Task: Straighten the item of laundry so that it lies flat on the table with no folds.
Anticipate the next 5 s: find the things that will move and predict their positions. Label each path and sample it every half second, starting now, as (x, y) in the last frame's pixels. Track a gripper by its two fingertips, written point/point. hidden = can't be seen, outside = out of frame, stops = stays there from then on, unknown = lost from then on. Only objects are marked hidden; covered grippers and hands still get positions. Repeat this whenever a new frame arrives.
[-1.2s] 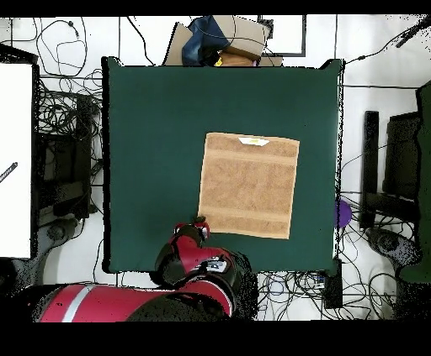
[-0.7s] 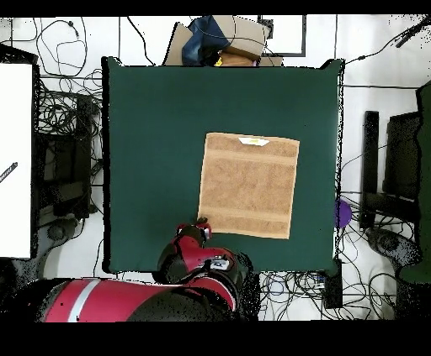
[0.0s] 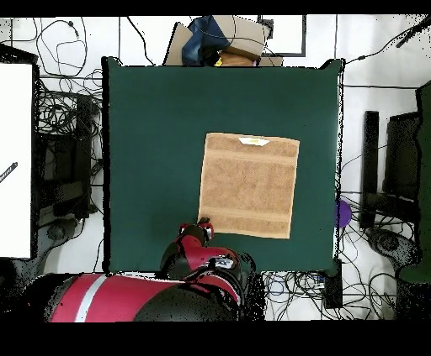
tan towel: (249, 185) (249, 185) (248, 186) (248, 187) (246, 189) (244, 193) stops
gripper: (202, 219)/(202, 219) (202, 219)/(202, 219) (202, 220)/(202, 220) (202, 222)/(202, 222) (203, 228)/(203, 228) (203, 235)/(203, 235) (201, 236)/(201, 236) (190, 227)/(190, 227) (187, 226)/(187, 226) (188, 225)/(188, 225) (186, 229)/(186, 229)

